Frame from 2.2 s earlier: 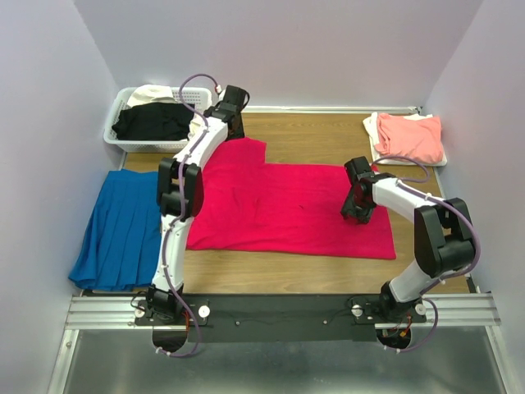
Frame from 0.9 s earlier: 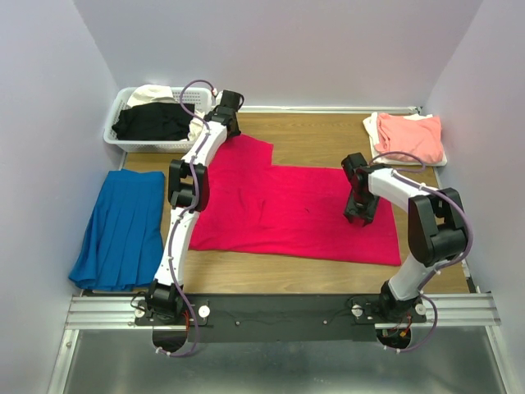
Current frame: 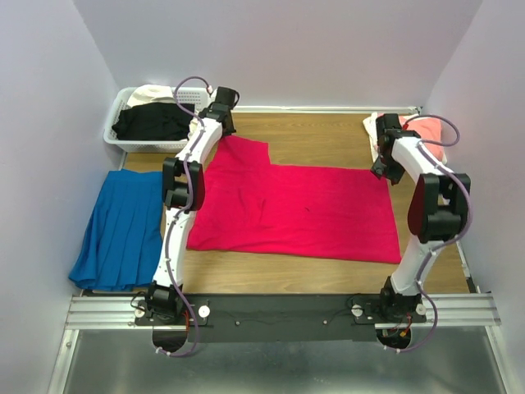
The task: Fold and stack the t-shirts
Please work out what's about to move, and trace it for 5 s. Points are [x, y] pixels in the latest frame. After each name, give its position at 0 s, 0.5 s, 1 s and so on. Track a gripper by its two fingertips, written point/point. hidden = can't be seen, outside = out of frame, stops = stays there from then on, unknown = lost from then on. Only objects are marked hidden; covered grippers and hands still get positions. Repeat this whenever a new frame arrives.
red t-shirt: [286, 207] [285, 206] [285, 206] [285, 205] [288, 199] [291, 197] [292, 205] [292, 211] stops
robot's left gripper: [223, 135]/[223, 135] [222, 135]/[222, 135] [222, 135]/[222, 135] [222, 132]/[222, 132] [221, 112]/[221, 112] [215, 126]/[215, 126] [204, 142]/[204, 142] [200, 176]/[200, 176] [200, 189]/[200, 189] [195, 195]/[196, 195] [199, 191]/[200, 191]
robot's right gripper: [380, 178]/[392, 183] [378, 170]/[389, 174] [376, 169]/[386, 173] [380, 170]/[380, 170] [387, 160]/[387, 160] [392, 166]/[392, 166] [394, 181]/[394, 181] [391, 208]/[391, 208] [387, 220]/[393, 224] [389, 218]/[397, 224] [388, 209]/[396, 215]

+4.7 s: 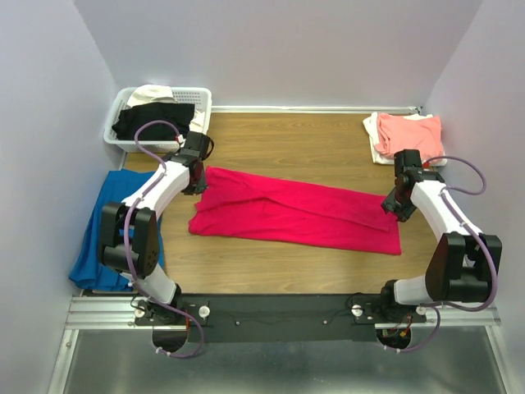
robot's left gripper: [194, 193]/[195, 193] [211, 180]/[213, 180] [243, 184]/[245, 184] [248, 173]/[253, 173] [244, 179]/[249, 179] [246, 185]/[246, 185] [245, 188]/[245, 188] [244, 191]/[247, 191] [244, 197]/[244, 197] [245, 192]/[245, 192] [245, 193]/[251, 194]
robot's right gripper: [389, 213]/[397, 219] [386, 204]/[394, 210] [376, 198]/[385, 204] [375, 200]/[384, 205] stops

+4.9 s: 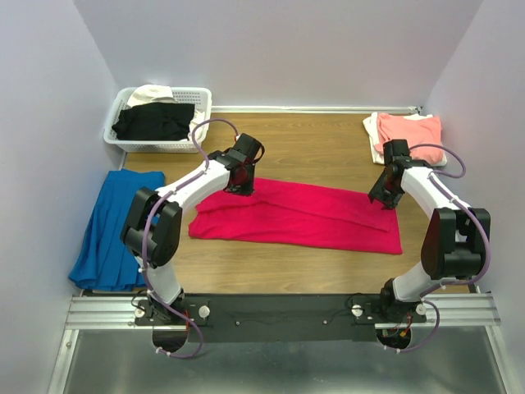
red t-shirt: [293, 214] [293, 214] [293, 214] [293, 214] [293, 214] [293, 215] [293, 216] [294, 218] [294, 218] [300, 209] [306, 192]
robot's left gripper: [246, 194]/[247, 195] [247, 193]/[254, 193] [248, 182]/[255, 183] [244, 184]/[251, 185] [247, 186]/[247, 186] [238, 196]/[238, 196] [245, 215]/[245, 215] [238, 231]/[245, 232] [230, 210]/[237, 211] [227, 202]/[232, 202] [244, 156]/[247, 155]

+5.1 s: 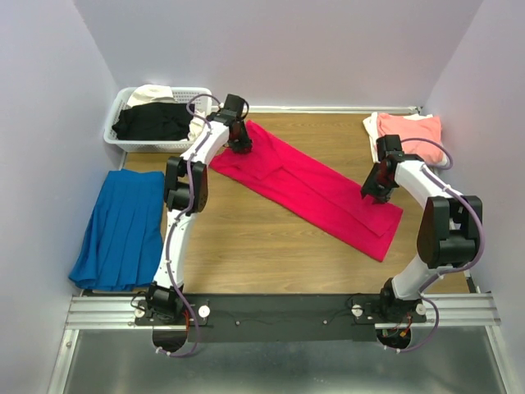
red t-shirt: [305, 188] [304, 186] [304, 185] [292, 192] [276, 205] [275, 215] [276, 218] [278, 201] [278, 189] stops
robot's left gripper: [245, 152]/[248, 151] [262, 116]/[266, 115] [257, 100]/[260, 99] [249, 105]/[253, 103] [233, 121]/[237, 120] [250, 152]/[257, 152] [247, 175]/[255, 175] [255, 157]/[263, 157] [267, 136]/[274, 137] [251, 143]/[258, 143] [245, 232]/[252, 232]
robot's right gripper: [364, 198]/[372, 202] [356, 207]/[365, 210] [350, 225]/[359, 228] [329, 239]/[339, 241] [284, 264]/[294, 263] [281, 260]/[292, 258] [284, 227]/[301, 225] [292, 224]/[309, 222] [300, 219]/[317, 218] [319, 226]/[335, 225] [321, 240]/[336, 240]

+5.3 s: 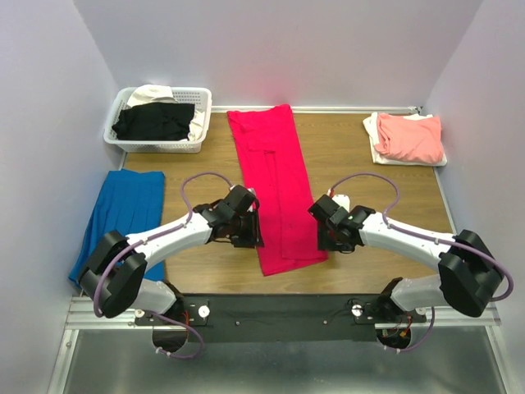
red t-shirt: [278, 189] [278, 189] [278, 189] [278, 189] [278, 193] [277, 194] [276, 179] [276, 170] [275, 165] stops
robot's left gripper: [256, 246]/[264, 245] [266, 266]/[274, 265] [262, 269]/[270, 267] [269, 271]/[270, 271] [257, 269]/[257, 269] [250, 268]/[250, 268] [251, 215]/[251, 215] [250, 179]/[250, 179] [246, 162]/[246, 162] [231, 151]/[239, 149] [230, 191]/[238, 191]
robot's right gripper: [322, 247]/[337, 247] [322, 249]/[336, 250] [318, 250]/[331, 250] [322, 253]/[322, 253] [321, 263]/[321, 263] [314, 258]/[314, 258] [312, 220]/[312, 220] [312, 184]/[312, 184] [304, 167]/[304, 167] [309, 143]/[323, 145] [318, 176]/[332, 178]

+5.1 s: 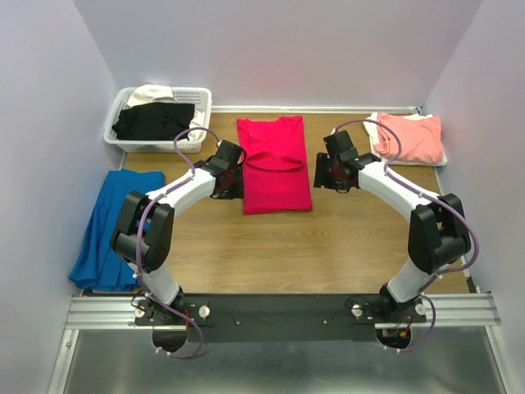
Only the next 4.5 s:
robot's left gripper: [234, 197]/[241, 196] [244, 199]/[251, 199] [244, 207]/[251, 206] [248, 205]/[254, 204] [246, 214]/[246, 214] [243, 197]/[243, 197] [241, 206]/[241, 206] [241, 172]/[241, 172] [246, 156]/[246, 156] [247, 146]/[247, 146]
robot's right gripper: [315, 185]/[329, 187] [308, 201]/[320, 202] [306, 205]/[315, 206] [305, 207]/[305, 207] [307, 204]/[307, 204] [312, 197]/[312, 197] [315, 199]/[315, 199] [312, 172]/[312, 172] [310, 162]/[310, 162] [307, 151]/[307, 151]

